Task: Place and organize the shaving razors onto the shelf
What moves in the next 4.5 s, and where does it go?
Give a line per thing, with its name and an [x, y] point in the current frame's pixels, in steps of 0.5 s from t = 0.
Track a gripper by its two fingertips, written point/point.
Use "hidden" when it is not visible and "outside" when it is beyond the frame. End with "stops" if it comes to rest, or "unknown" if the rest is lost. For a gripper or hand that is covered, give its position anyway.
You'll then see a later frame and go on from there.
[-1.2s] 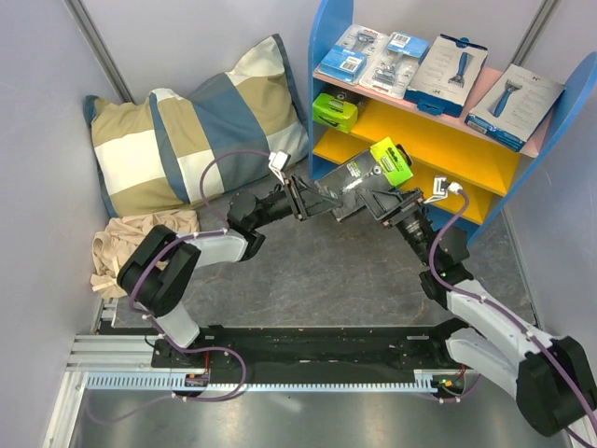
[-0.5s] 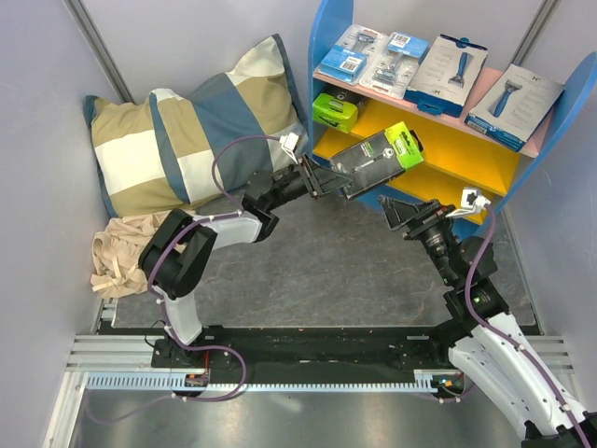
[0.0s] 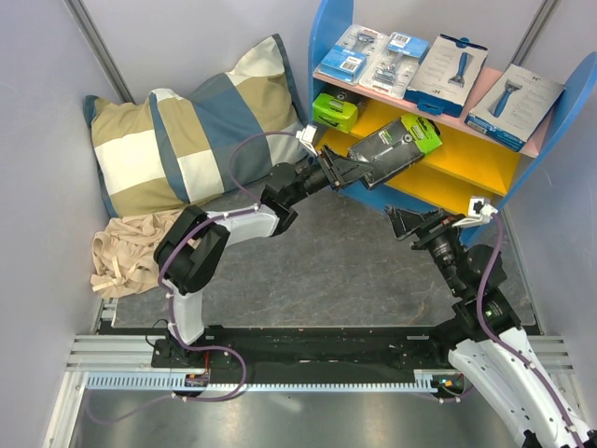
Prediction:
black and green razor box: [395, 151] [398, 135] [391, 120] stops
robot's left gripper: [371, 168]/[373, 165] [381, 151]/[385, 146] [380, 135]/[384, 128] [379, 133]/[383, 124] [376, 132]/[384, 117] [375, 139]/[389, 124] [375, 147]/[394, 135] [359, 151]/[379, 143] [281, 135]/[305, 129] [260, 177]/[285, 171]
robot's right gripper: [388, 205]/[406, 209] [410, 210]/[430, 215] [409, 214]/[430, 220] [410, 215]/[431, 220] [409, 215]/[430, 220] [406, 215]/[428, 220] [404, 215]/[426, 220] [399, 215]/[421, 220] [391, 211]/[413, 216] [373, 211]/[397, 216]

